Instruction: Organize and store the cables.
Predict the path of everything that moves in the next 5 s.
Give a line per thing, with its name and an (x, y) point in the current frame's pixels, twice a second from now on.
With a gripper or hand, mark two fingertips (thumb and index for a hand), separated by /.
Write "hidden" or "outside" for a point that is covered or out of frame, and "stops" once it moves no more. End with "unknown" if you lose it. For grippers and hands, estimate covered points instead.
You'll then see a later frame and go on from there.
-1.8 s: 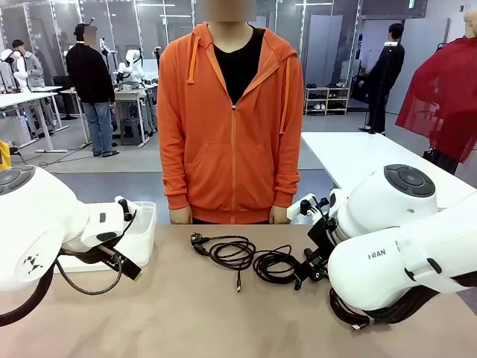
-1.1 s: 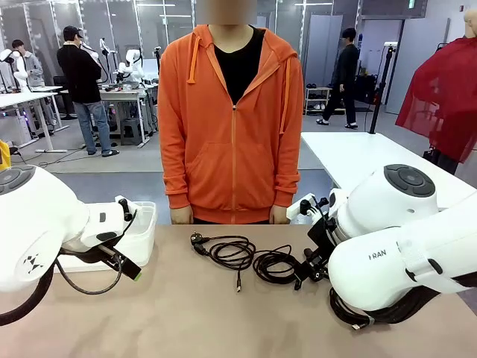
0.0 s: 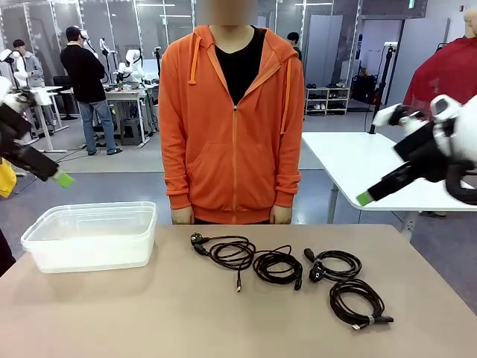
loose black power cord: (226, 251) (226, 251) (226, 251) (226, 251) (226, 251) (226, 251) (225, 251) (221, 245) (226, 219) (244, 172) (253, 159)
hand on the left: (192, 223)/(187, 229) (193, 223)/(187, 229) (194, 223)/(188, 229) (197, 222)/(192, 228) (214, 215)/(211, 224) (231, 215)/(228, 226) (246, 235)/(236, 250) (244, 233)/(239, 241) (244, 205)/(240, 212) (249, 156)/(245, 163) (253, 156)/(251, 163)
hand on the right: (271, 222)/(277, 228) (272, 222)/(277, 228) (273, 222)/(278, 228) (277, 222)/(282, 227) (283, 222)/(288, 226) (289, 221)/(294, 225) (293, 219)/(298, 223) (295, 219)/(299, 223) (290, 219)/(293, 224) (271, 199)/(265, 208) (262, 149)/(254, 162)
robot's left gripper: (70, 186)/(52, 179) (21, 182)/(6, 174) (0, 205)/outside outside outside stops
robot's right gripper: (380, 188)/(358, 201) (442, 180)/(420, 189) outside/(465, 175) outside/(471, 177) outside/(471, 178) outside/(472, 178) outside/(472, 178) outside/(472, 178) outside/(471, 178) (461, 168)/(431, 177) (428, 159)/(401, 168)

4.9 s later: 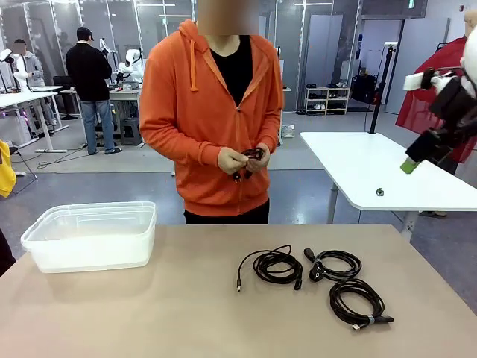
loose black power cord: (248, 160) (274, 152) (300, 147) (326, 145) (336, 141) (337, 140) (330, 138) (321, 136) (315, 132) (312, 133) (315, 139)
hand on the left: (248, 158)/(245, 164) (274, 150)/(272, 157) (299, 144)/(299, 152) (324, 142)/(324, 149) (333, 137)/(334, 145) (335, 135)/(335, 143) (325, 132)/(328, 140) (312, 125)/(319, 134) (299, 116)/(315, 128) (306, 128)/(310, 136) (307, 131)/(309, 141)
hand on the right: (257, 151)/(248, 166) (283, 141)/(276, 150) (307, 136)/(303, 144) (331, 135)/(329, 145) (341, 133)/(340, 142) (343, 132)/(341, 141) (335, 131)/(334, 140) (326, 128)/(324, 138) (318, 125)/(318, 137) (306, 125)/(315, 138) (315, 133)/(310, 147)
robot's right gripper: (436, 161)/(408, 170) (397, 154)/(373, 164) (351, 155)/(335, 169) (328, 170)/(318, 185) (333, 173)/(324, 188) (333, 176)/(324, 191) (333, 175)/(323, 190) (330, 198)/(321, 212) (329, 215)/(319, 229) (326, 224)/(316, 238) (329, 226)/(316, 238)

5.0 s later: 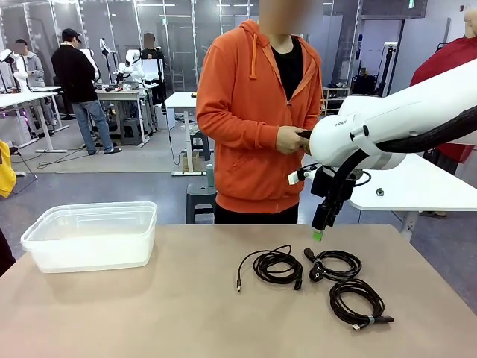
loose black power cord: (315, 139) (315, 142) (316, 144) (317, 146) (319, 146) (319, 148) (318, 149) (317, 149) (313, 151) (306, 153) (305, 146)
black power cord with grey strap: (333, 266) (333, 266) (333, 266) (333, 266) (333, 266) (333, 266) (333, 266) (333, 266) (334, 266) (336, 264) (340, 256)
hand on the left: (307, 131)/(309, 141) (310, 134)/(309, 144) (312, 137)/(309, 146) (312, 138)/(310, 147) (313, 138)/(313, 147) (313, 139)/(314, 147) (313, 139)/(314, 148) (313, 139)/(313, 148) (310, 142)/(309, 150) (308, 141)/(301, 152) (306, 134)/(302, 144)
hand on the right: (315, 133)/(310, 147) (316, 135)/(311, 148) (318, 137)/(313, 149) (321, 139)/(318, 150) (327, 140)/(325, 151) (332, 141)/(330, 152) (332, 142)/(332, 153) (327, 142)/(328, 153) (318, 142)/(320, 151) (307, 138)/(312, 145) (307, 131)/(312, 137)
robot's right gripper: (329, 226)/(316, 238) (333, 227)/(310, 235) (337, 232)/(309, 234) (337, 235)/(307, 235) (335, 244)/(305, 244) (336, 254)/(307, 253) (334, 258)/(305, 258) (332, 261)/(305, 261) (327, 263)/(310, 264) (320, 264)/(316, 264) (323, 259)/(316, 259)

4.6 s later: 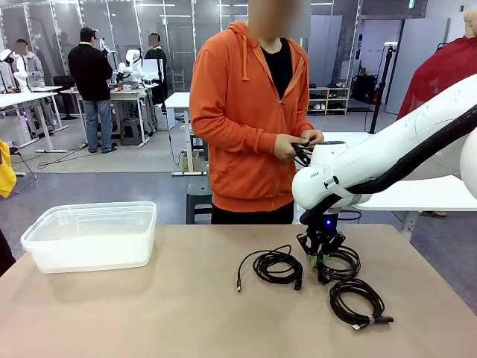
loose black power cord: (305, 153) (306, 145) (306, 142) (312, 143) (318, 143) (302, 145) (280, 147) (257, 150) (233, 151) (222, 147) (217, 147)
black power cord with grey strap: (337, 264) (341, 254) (344, 231) (344, 232) (340, 230) (321, 237) (300, 248) (279, 261) (255, 277) (233, 293) (221, 297)
hand on the left: (307, 141)/(300, 152) (306, 133)/(303, 142) (303, 131)/(303, 140) (310, 132)/(311, 142) (318, 133)/(319, 143) (299, 136)/(300, 146) (275, 141)/(274, 151) (250, 148)/(249, 158) (227, 162)/(224, 172) (212, 169)/(209, 179) (203, 168)/(202, 179)
hand on the right: (305, 136)/(310, 143) (307, 129)/(313, 135) (311, 128)/(315, 136) (342, 158)/(351, 164) (371, 183)/(383, 185) (347, 169)/(353, 170) (311, 149)/(311, 155) (278, 133)/(273, 142) (252, 127)/(249, 138) (228, 119)/(227, 133) (221, 123)/(221, 135)
robot's right gripper: (320, 264)/(317, 264) (324, 254)/(318, 255) (327, 226)/(321, 227) (327, 227)/(321, 227) (326, 226)/(319, 226) (295, 223)/(288, 223) (273, 241)/(265, 242) (261, 253)/(253, 255) (237, 271)/(229, 273) (215, 286)/(207, 287) (208, 288)/(190, 290)

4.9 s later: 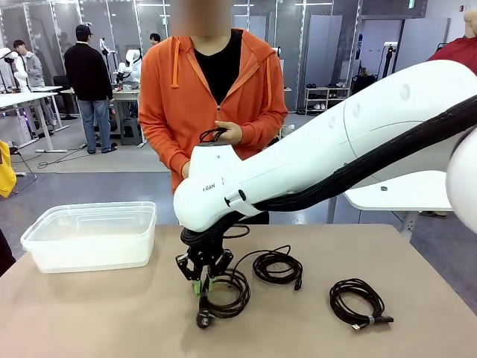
loose black power cord: (211, 148) (241, 144) (259, 146) (268, 151) (279, 153) (284, 151) (283, 150) (278, 148) (276, 147) (266, 145) (266, 151)
hand on the left: (201, 169)/(200, 180) (210, 163)/(209, 174) (230, 156)/(229, 165) (258, 146)/(257, 155) (271, 141)/(269, 153) (273, 136)/(273, 149) (272, 136)/(271, 148) (268, 135)/(266, 148) (268, 136)/(266, 146) (265, 140)/(266, 148) (264, 148)/(264, 159)
hand on the right: (215, 123)/(216, 136) (242, 124)/(240, 134) (262, 128)/(257, 138) (277, 134)/(271, 145) (283, 136)/(277, 146) (284, 129)/(285, 142) (285, 126)/(288, 140) (283, 125)/(280, 136) (274, 127)/(275, 135) (266, 128)/(270, 139) (269, 135)/(274, 145)
robot's left gripper: outside outside outside outside outside outside outside (17, 200)/(5, 185) (89, 220)/(71, 210) (130, 233)/(105, 224) (156, 251)/(130, 239)
robot's right gripper: (207, 288)/(193, 290) (215, 282)/(182, 286) (222, 264)/(186, 268) (264, 225)/(230, 232) (304, 193)/(278, 200) (338, 178)/(319, 186) (367, 180)/(358, 191) (367, 179)/(362, 194) (366, 175)/(363, 193) stops

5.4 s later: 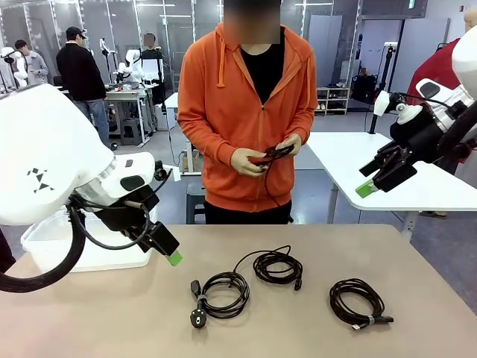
loose black power cord: (274, 160) (285, 146) (282, 141) (279, 136) (276, 137) (275, 136) (276, 139) (279, 134) (277, 132) (272, 137) (270, 139)
hand on the left: (265, 154)/(263, 169) (258, 151)/(263, 163) (266, 128)/(274, 144) (271, 120)/(271, 138) (265, 124)/(268, 139) (271, 125)/(270, 141) (267, 131)/(268, 144) (271, 125)/(272, 135) (268, 138)/(266, 147) (258, 169)/(252, 178) (262, 179)/(255, 187)
hand on the right: (277, 147)/(285, 152) (287, 125)/(282, 134) (296, 116)/(276, 123) (309, 108)/(271, 110) (305, 109)/(271, 105) (302, 104)/(267, 113) (285, 107)/(268, 106) (275, 106)/(267, 111) (274, 106)/(268, 112) (275, 109)/(269, 115) (274, 110)/(268, 116)
robot's left gripper: (177, 261)/(151, 247) (189, 259)/(165, 244) (208, 258)/(187, 241) (212, 261)/(190, 244) (212, 261)/(191, 244) (212, 261)/(191, 244) (210, 262)/(188, 245) (204, 284)/(170, 273) (207, 286)/(166, 289) (215, 284)/(178, 293) (218, 294)/(182, 300)

